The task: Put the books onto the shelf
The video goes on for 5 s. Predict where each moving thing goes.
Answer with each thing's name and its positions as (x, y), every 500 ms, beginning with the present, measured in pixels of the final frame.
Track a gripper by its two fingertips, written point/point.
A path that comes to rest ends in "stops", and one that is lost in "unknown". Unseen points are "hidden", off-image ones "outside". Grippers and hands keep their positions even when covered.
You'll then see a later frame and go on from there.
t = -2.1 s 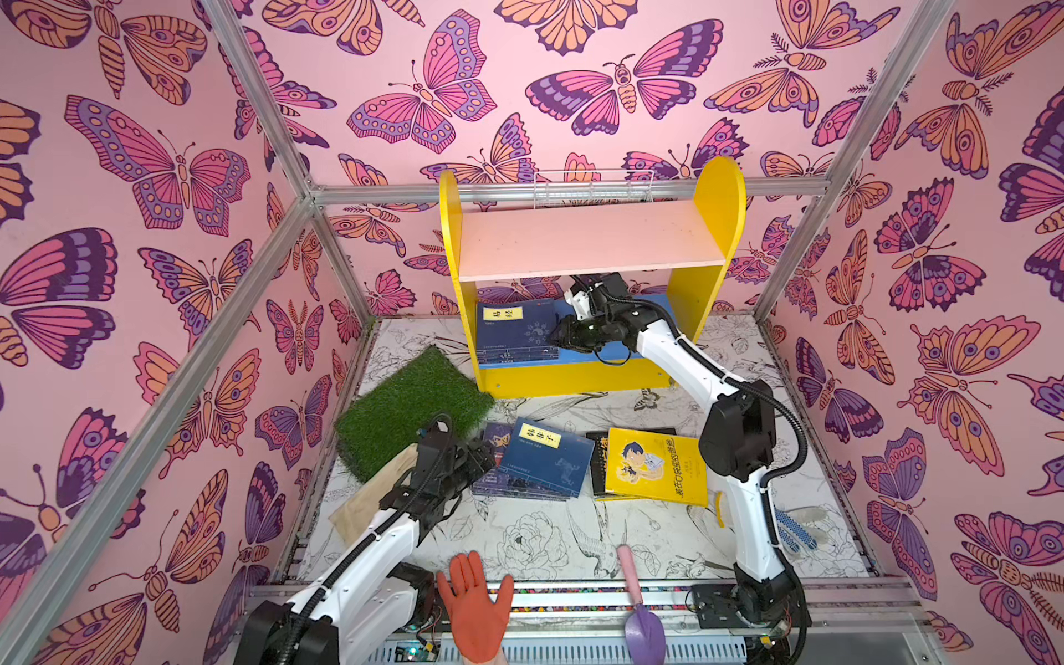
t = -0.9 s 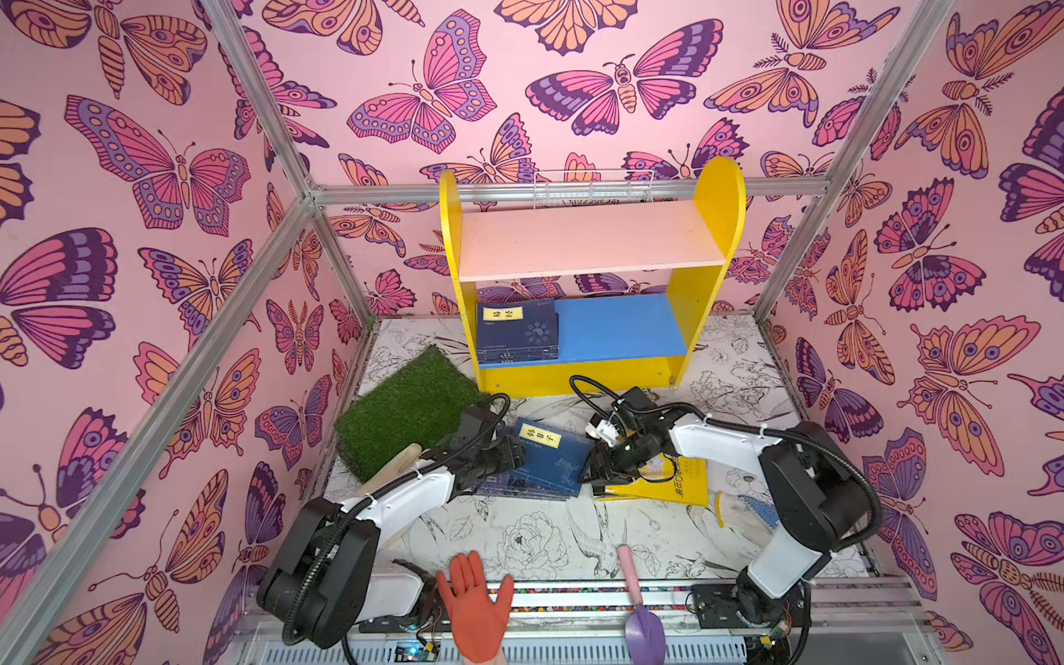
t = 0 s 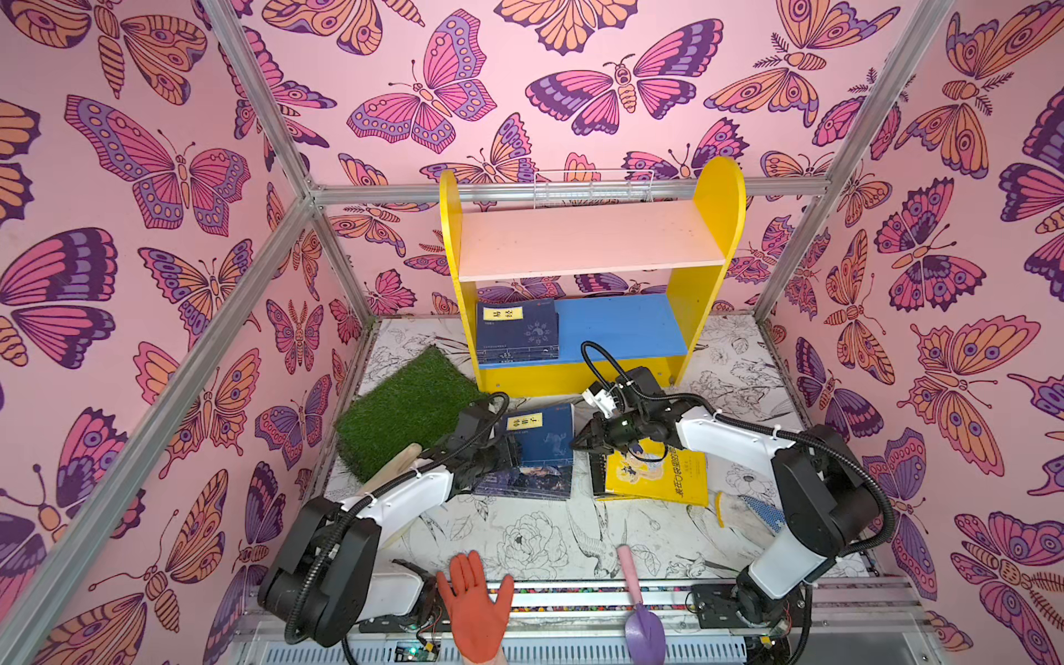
blue book with yellow label: (539, 437) (544, 416) (542, 414) (538, 408) (532, 397) (532, 395) (544, 360) (527, 326) (519, 319) stops
left gripper: (514, 444)/(512, 461) (517, 431)/(509, 442) (520, 426)/(510, 437) (512, 420)/(505, 432) (505, 410)/(501, 423) (504, 411)/(500, 423) (490, 434)/(491, 448) stops
right gripper: (572, 439)/(575, 447) (580, 424)/(582, 432) (580, 424)/(583, 432) (577, 418)/(581, 427) (572, 415)/(575, 423) (569, 413)/(572, 421) (582, 375)/(585, 383) (563, 338)/(566, 346) (552, 332)/(556, 340) (549, 332)/(554, 341) (539, 337)/(547, 347)

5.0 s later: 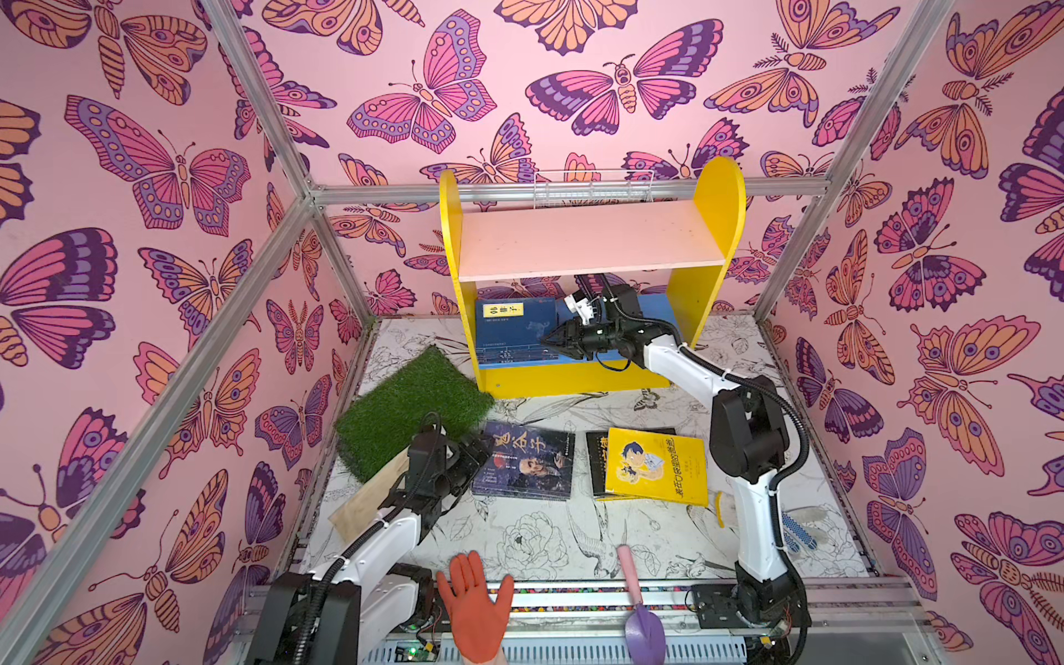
right gripper: (539, 337)/(547, 347) (545, 337)/(552, 346) (543, 340)/(549, 350) (554, 350)/(561, 361) (541, 355)/(548, 366) (520, 357)/(529, 369) (512, 358)/(520, 370) (511, 367)/(519, 379) (536, 406)/(543, 419) (558, 443)/(563, 456) (562, 462)/(565, 473)

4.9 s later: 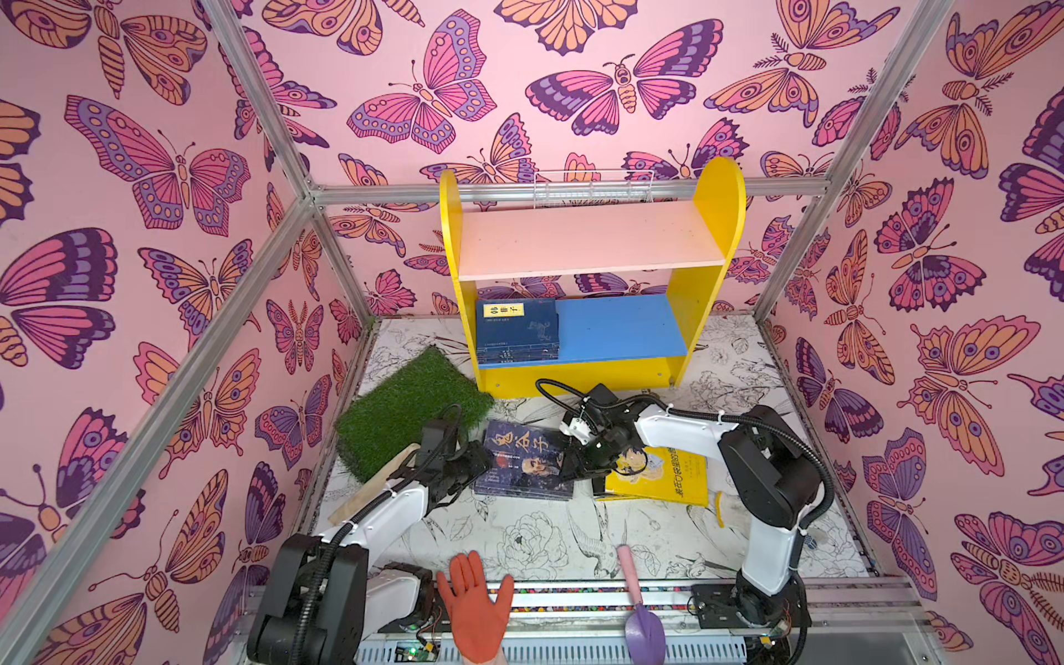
purple book with portrait: (525, 459) (525, 449) (536, 435) (547, 422) (555, 409) (553, 403) (552, 396) (552, 391) (560, 388) (568, 381) (586, 367)
left gripper: (490, 451)/(490, 465) (489, 451)/(489, 465) (493, 441)/(494, 455) (497, 432)/(499, 445) (501, 423)/(504, 436) (506, 418)/(506, 431) (511, 413)/(509, 426) (516, 408)/(511, 421) (525, 401)/(518, 415) (536, 391)/(529, 408) (537, 389)/(531, 410)
right gripper: (562, 464)/(565, 475) (560, 452)/(564, 464) (572, 438)/(576, 448) (584, 424)/(589, 433) (593, 412)/(598, 420) (593, 408)/(597, 417) (592, 404)/(596, 413) (593, 400)/(597, 410) (602, 399)/(605, 409) (610, 396)/(613, 406) (628, 383)/(632, 392)

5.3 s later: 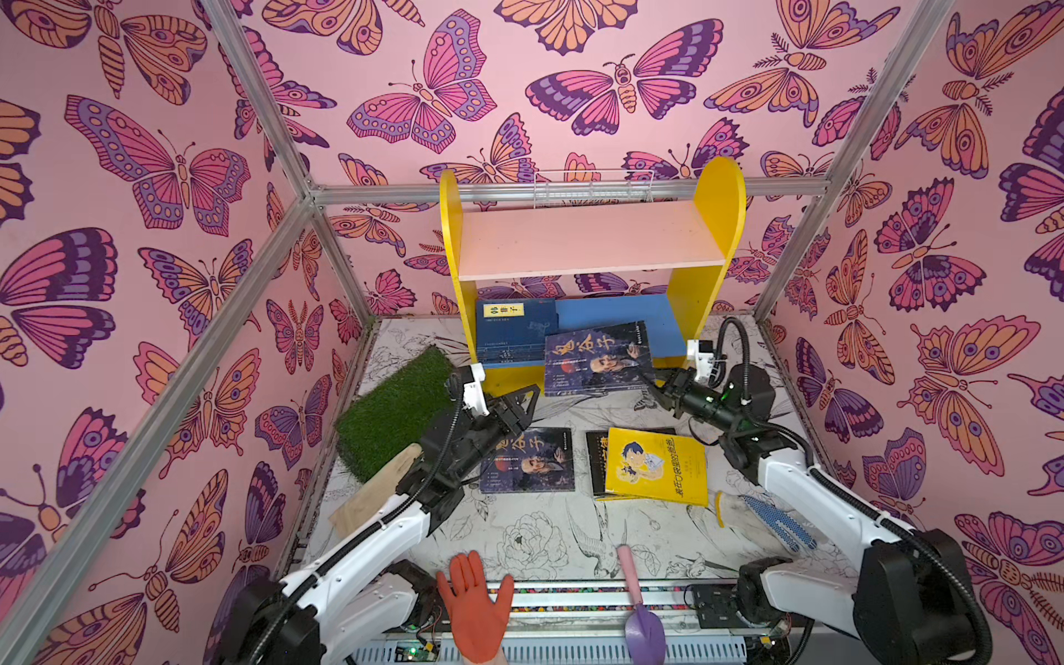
purple book with portrait: (597, 357) (624, 336) (621, 329) (621, 333) (623, 336) (624, 334) stops
left gripper: (537, 387)/(532, 412) (515, 398)/(515, 422) (514, 404)/(514, 427) (516, 404)/(516, 427) (518, 406)/(518, 429) (517, 407)/(517, 431) (514, 413)/(514, 436) (501, 429)/(501, 449) (488, 448)/(490, 464) stops
right gripper: (640, 374)/(643, 384) (661, 348)/(664, 358) (654, 334)/(657, 344) (656, 334)/(657, 346) (646, 357)/(649, 370) (632, 368)/(637, 380) (635, 362)/(640, 374) (633, 362)/(639, 374) (595, 403)/(601, 416) (558, 450)/(562, 463) (558, 446)/(562, 459)

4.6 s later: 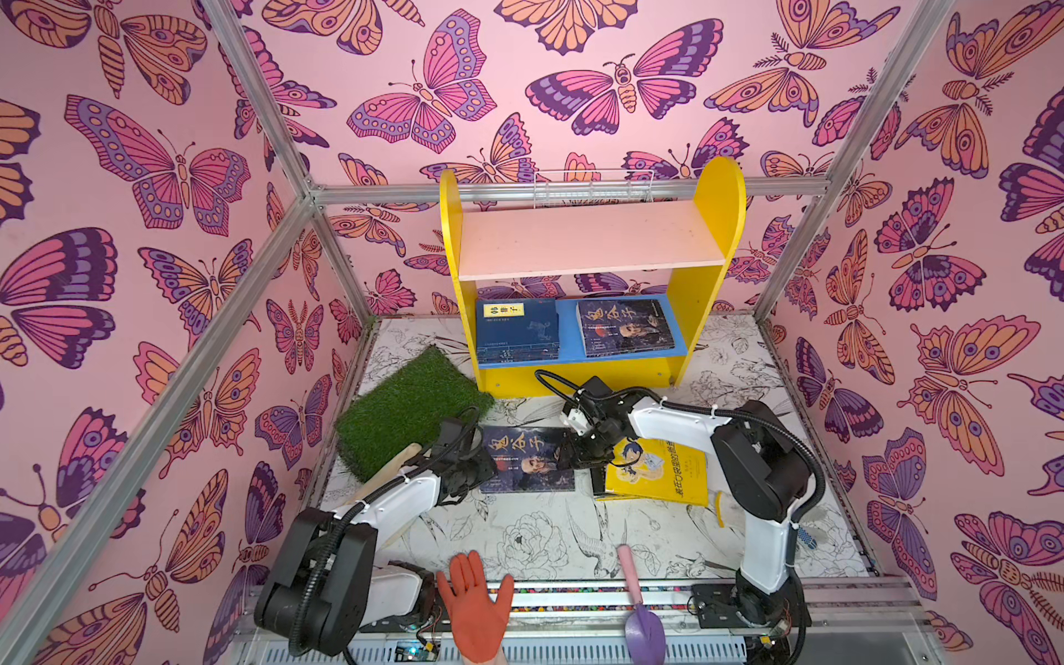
purple book with portrait: (527, 459) (525, 454) (515, 440) (532, 412) (534, 414) (537, 416) (541, 415) (549, 403) (552, 390) (566, 372) (573, 373)
left gripper: (492, 457)/(494, 472) (487, 454)/(487, 469) (476, 454)/(481, 467) (484, 424)/(482, 439) (488, 424)/(484, 440) (492, 424)/(487, 441) (497, 421)/(490, 439) (504, 405)/(497, 423) (505, 393)/(499, 412) (514, 386)/(507, 405) (517, 394)/(510, 409)
right gripper: (557, 452)/(560, 465) (559, 444)/(562, 457) (553, 429)/(558, 439) (570, 409)/(574, 419) (578, 418)/(581, 429) (586, 428)/(589, 439) (592, 436)/(595, 447) (591, 435)/(596, 445) (591, 423)/(595, 433) (600, 403)/(605, 413) (604, 401)/(609, 411)

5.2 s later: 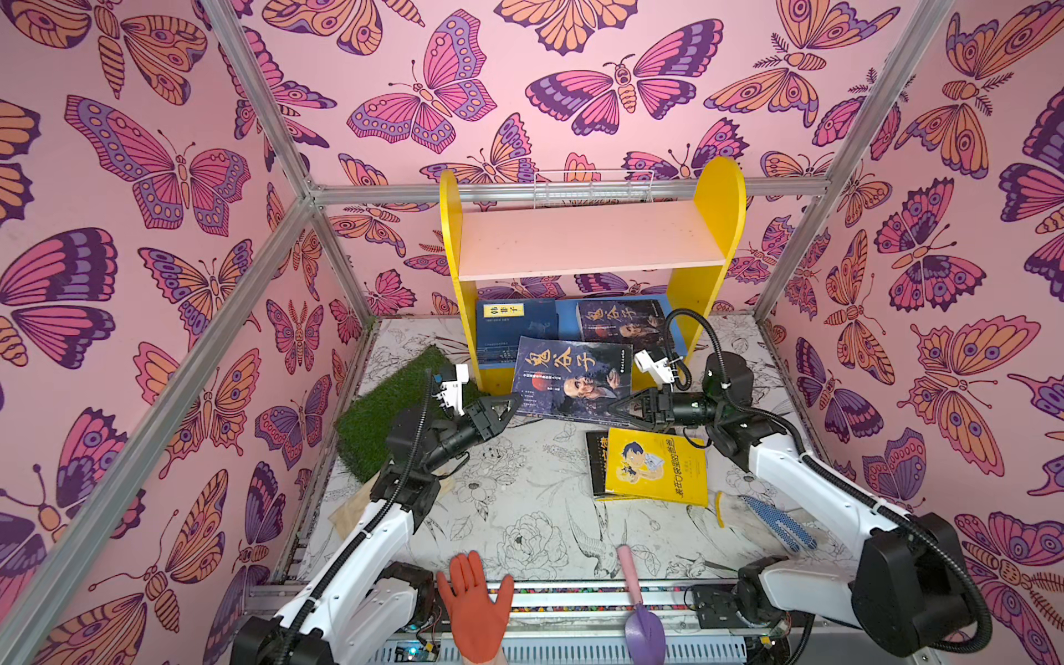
purple book with portrait: (572, 379) (586, 373) (610, 351) (632, 328) stops
left gripper: (517, 399)/(510, 412) (537, 387)/(530, 401) (568, 365)/(562, 380) (597, 341)/(595, 357) (600, 332)/(604, 351) (619, 332)/(614, 346) (596, 337)/(599, 358) (529, 377)/(540, 411) (486, 434)/(496, 455) (484, 439)/(495, 461) (507, 429)/(520, 459)
right gripper: (602, 406)/(607, 416) (646, 386)/(650, 398) (705, 364)/(709, 379) (705, 371)/(710, 386) (700, 376)/(705, 391) (700, 377)/(705, 391) (676, 381)/(681, 394) (623, 377)/(630, 389) (612, 358)/(616, 371) (609, 351)/(612, 365) (607, 351)/(610, 364)

